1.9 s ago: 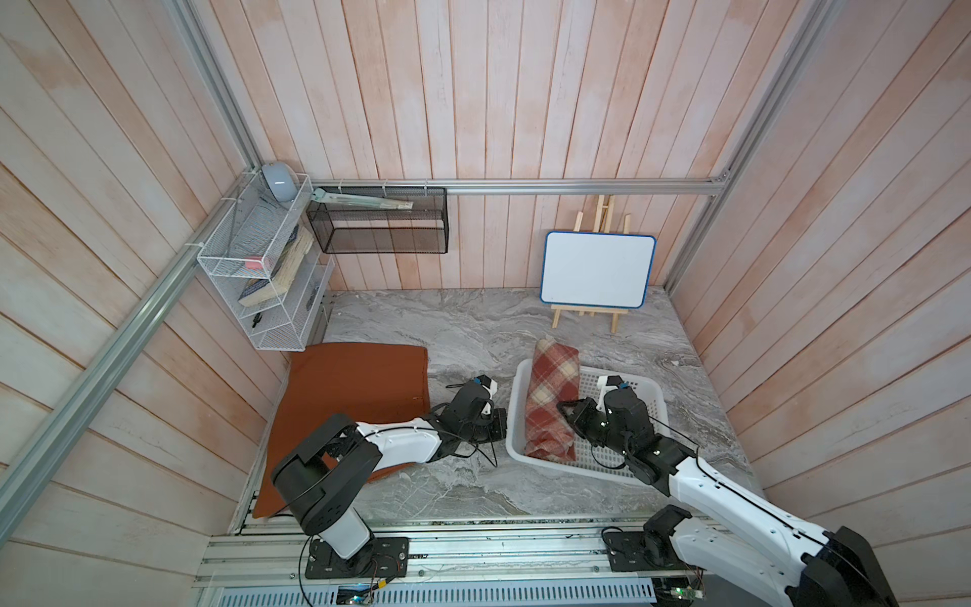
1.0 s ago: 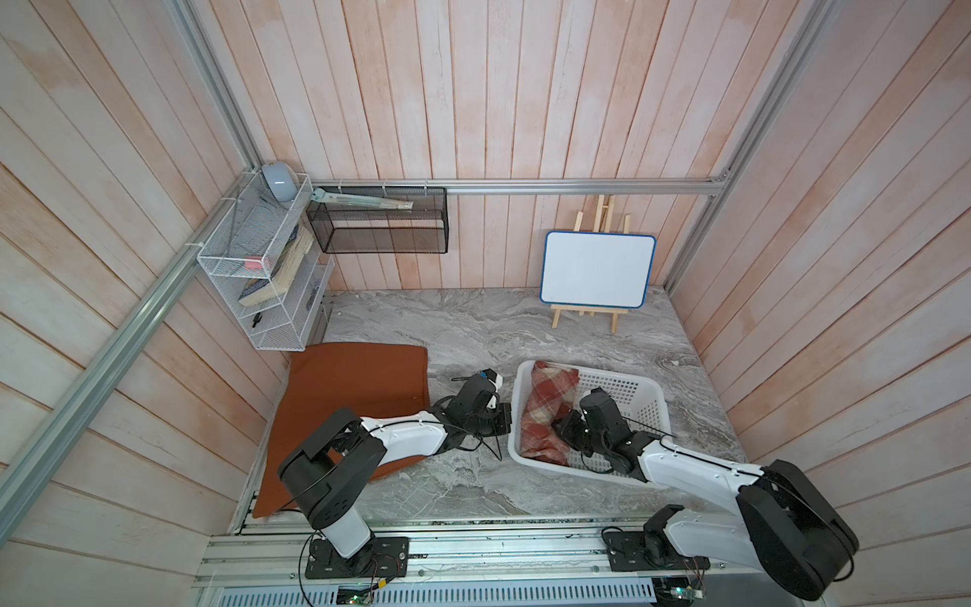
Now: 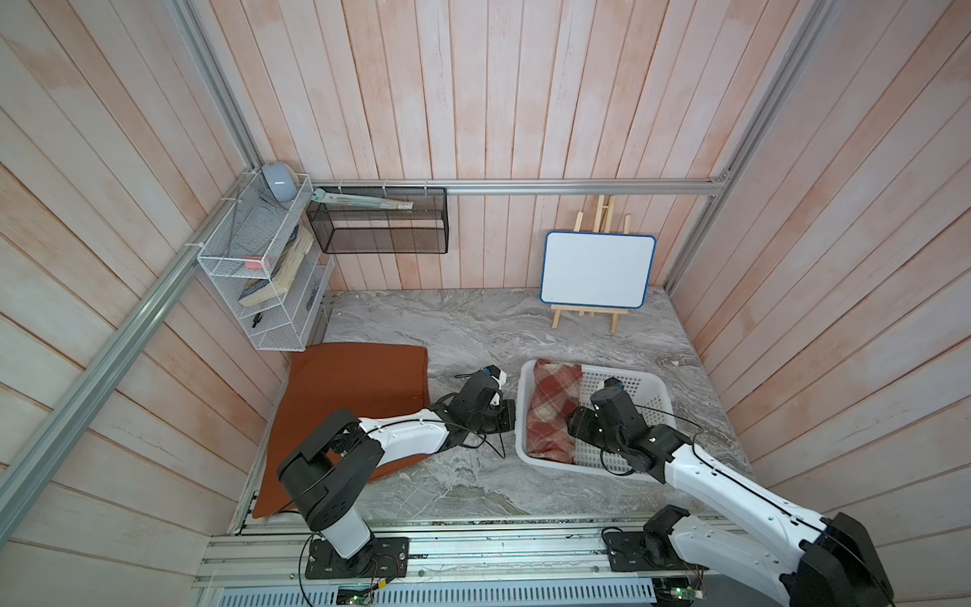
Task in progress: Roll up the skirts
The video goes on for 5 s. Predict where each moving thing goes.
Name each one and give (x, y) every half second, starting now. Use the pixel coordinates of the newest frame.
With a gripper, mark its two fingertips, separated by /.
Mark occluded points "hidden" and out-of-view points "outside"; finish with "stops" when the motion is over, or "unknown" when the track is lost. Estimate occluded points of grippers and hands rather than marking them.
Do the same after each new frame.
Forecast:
red plaid rolled skirt: (554, 411) (592, 421) (628, 415) stops
white plastic basket: (595, 420) (633, 423) (674, 417) (683, 416) stops
rust-orange skirt: (347, 419) (347, 419) (347, 419) (347, 419) (347, 419) (347, 419) (347, 419) (347, 419) (348, 419) (356, 418) (393, 415)
robot's left gripper: (522, 417)/(522, 417) (562, 439)/(562, 439) (600, 415)/(601, 415) (577, 400)/(577, 400) (432, 369)/(434, 368) (388, 410)/(389, 408) (388, 410)/(389, 408) (391, 420)/(392, 418) (398, 428)/(398, 426) stops
robot's right gripper: (568, 417)/(586, 426) (628, 376)/(650, 386) (642, 383)/(664, 393) (614, 384)/(633, 389) (474, 392)/(491, 385) (415, 400)/(430, 391) (418, 407)/(431, 400) (418, 403)/(434, 396) (412, 401)/(422, 398) (421, 403)/(421, 403) (470, 401)/(470, 401)

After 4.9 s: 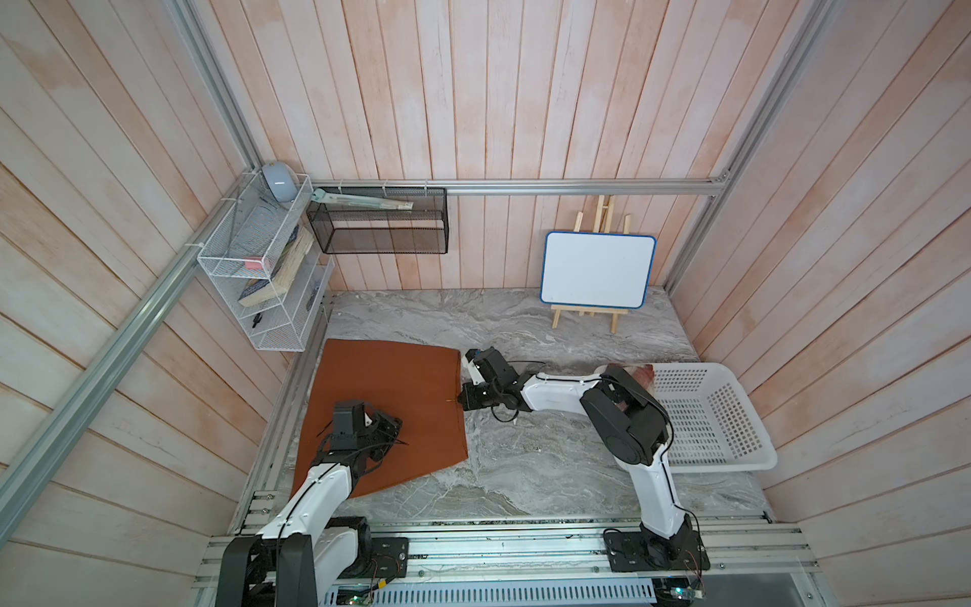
rust-orange skirt: (382, 416) (434, 411) (466, 408) (466, 408) (466, 408) (466, 408) (466, 408) (466, 407) (466, 407) (468, 399) (472, 382)
robot's left gripper: (400, 423)/(401, 421) (413, 425)/(415, 423) (413, 414)/(414, 413) (396, 453)/(398, 447) (390, 497)/(393, 484) (379, 495)/(383, 478) (382, 479)/(382, 477) (383, 471)/(383, 470) (384, 468)/(384, 468) (383, 454)/(384, 454) (402, 379)/(402, 378)
robot's right gripper: (458, 399)/(458, 399) (525, 403)/(525, 403) (527, 386)/(538, 384) (544, 421)/(559, 418) (547, 447)/(567, 446) (544, 449)/(564, 447) (546, 447)/(565, 446) (540, 457)/(559, 457) (540, 459)/(548, 459) (546, 455)/(547, 455) (551, 406)/(551, 406)

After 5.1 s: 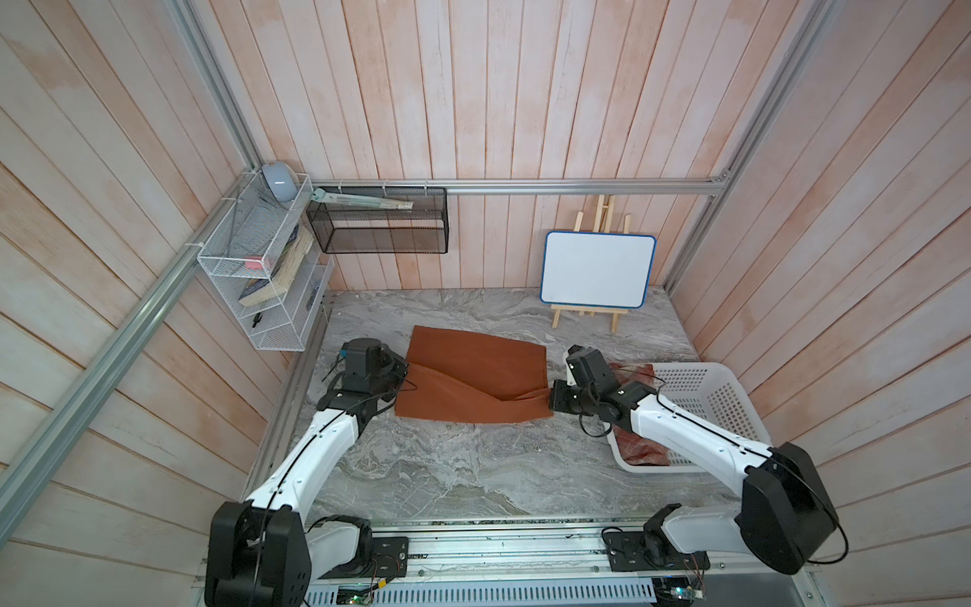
rust-orange skirt: (473, 378) (473, 368) (472, 366) (472, 364) (473, 362) (474, 361) (474, 360) (470, 361) (464, 392) (461, 408) (460, 414)
robot's left gripper: (405, 363)/(405, 362) (413, 324)/(414, 323) (416, 320)/(417, 319) (419, 316)/(420, 316) (417, 308)/(421, 301) (417, 322)/(419, 317) (433, 353)/(433, 353) (428, 362)/(428, 361) (422, 399)/(422, 399) (410, 420)/(410, 420) (462, 382)/(462, 382)
robot's right gripper: (551, 396)/(551, 396) (550, 366)/(551, 366) (546, 366)/(547, 366) (546, 361)/(546, 361) (543, 345)/(554, 349) (536, 342)/(538, 343) (512, 349)/(512, 348) (498, 357)/(498, 357) (495, 383)/(496, 383) (496, 411)/(496, 411) (532, 381)/(532, 381)

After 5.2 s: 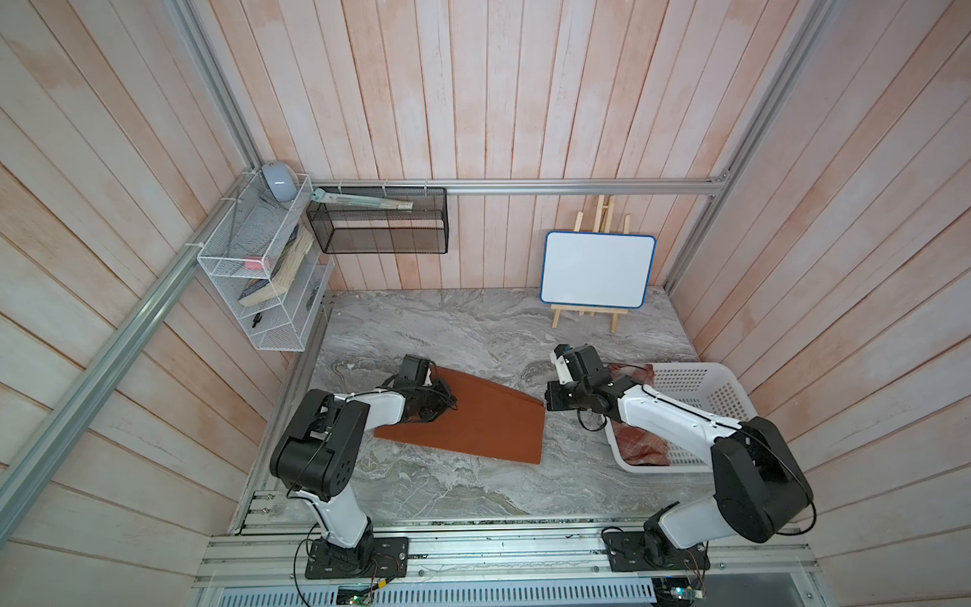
robot's left gripper: (455, 399)/(455, 399) (433, 396)/(433, 396) (426, 400)/(434, 388) (423, 401)/(432, 388) (423, 401)/(431, 389) (423, 401)/(431, 388) (459, 393)/(459, 393) (469, 428)/(469, 428) (454, 432)/(455, 432) (439, 421)/(440, 421) (450, 410)/(450, 410)
robot's right gripper: (546, 395)/(546, 395) (541, 407)/(554, 406) (523, 395)/(535, 393) (520, 401)/(520, 401) (511, 393)/(511, 393) (519, 398)/(527, 396) (523, 381)/(539, 379) (517, 392)/(531, 388) (514, 390)/(525, 386) (522, 398)/(524, 398) (519, 406)/(522, 405)

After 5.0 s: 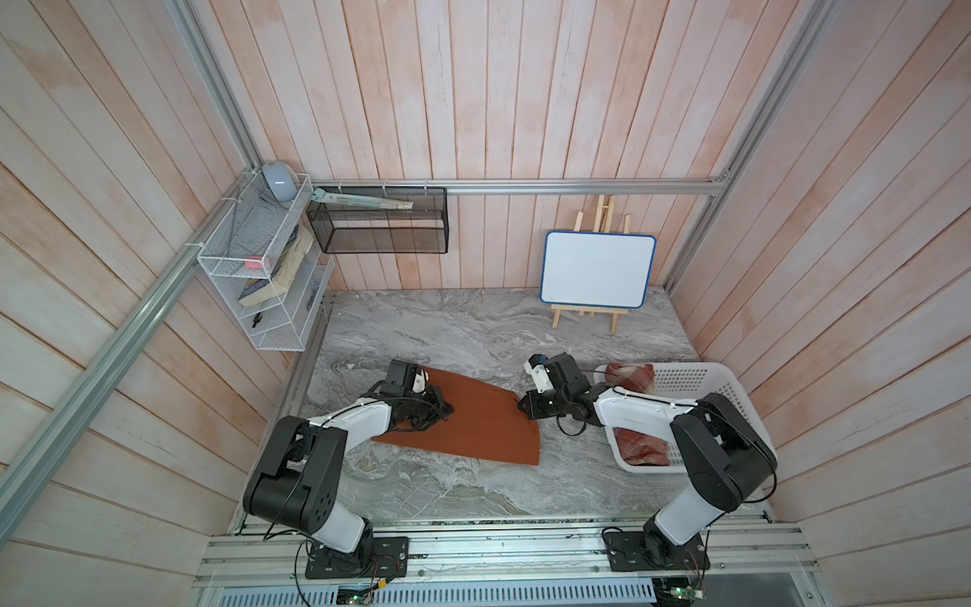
rust-orange skirt: (458, 416) (458, 416) (458, 416) (458, 416) (462, 419) (467, 424) (470, 428) (471, 429) (472, 430) (466, 426) (459, 422)
robot's left gripper: (453, 410)/(453, 410) (502, 425)/(502, 425) (503, 433)/(503, 433) (504, 433)/(504, 433) (496, 430)/(496, 430) stops
robot's right gripper: (519, 406)/(521, 405) (517, 408)/(526, 407) (527, 409)/(541, 407) (526, 410)/(537, 408) (530, 421)/(530, 420) (539, 440)/(542, 440) (536, 445)/(547, 445) (543, 449)/(544, 449) (538, 448)/(539, 448) (514, 440)/(515, 441) (501, 439)/(508, 441)

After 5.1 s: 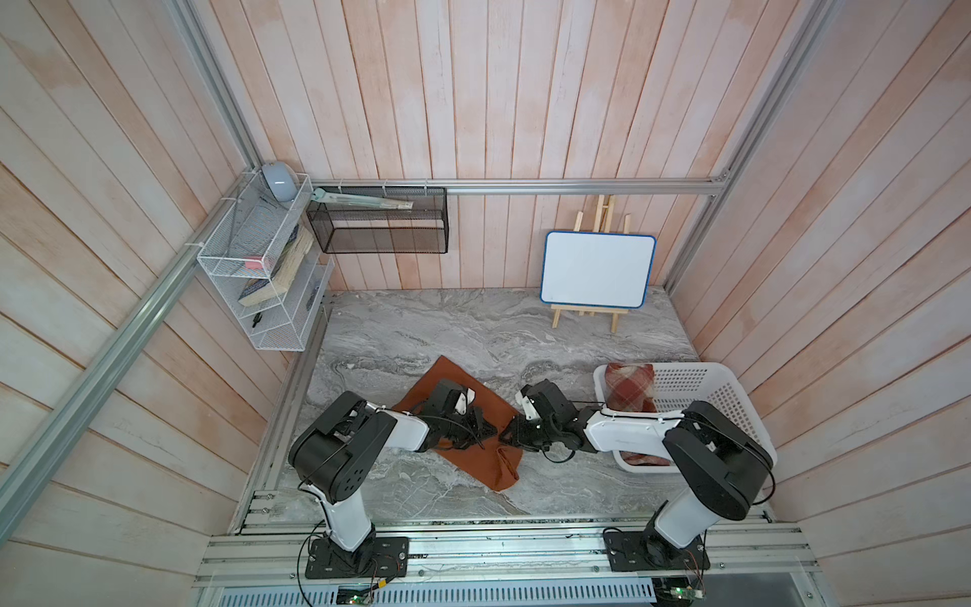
robot's left gripper: (496, 432)/(496, 432) (499, 433)/(499, 433) (521, 480)/(521, 480) (513, 462)/(514, 462) (499, 460)/(500, 460) (488, 462)/(488, 462) (489, 456)/(489, 456) (488, 449)/(488, 449) (490, 447)/(490, 447) (491, 450)/(492, 450) (480, 423)/(496, 428)
robot's right gripper: (500, 438)/(508, 441) (494, 433)/(502, 436) (492, 431)/(500, 434) (492, 432)/(500, 434) (493, 432)/(500, 434) (496, 432)/(505, 435) (497, 425)/(510, 428) (517, 444)/(532, 447) (500, 444)/(511, 448) (498, 448)/(499, 448) (504, 442)/(506, 442)

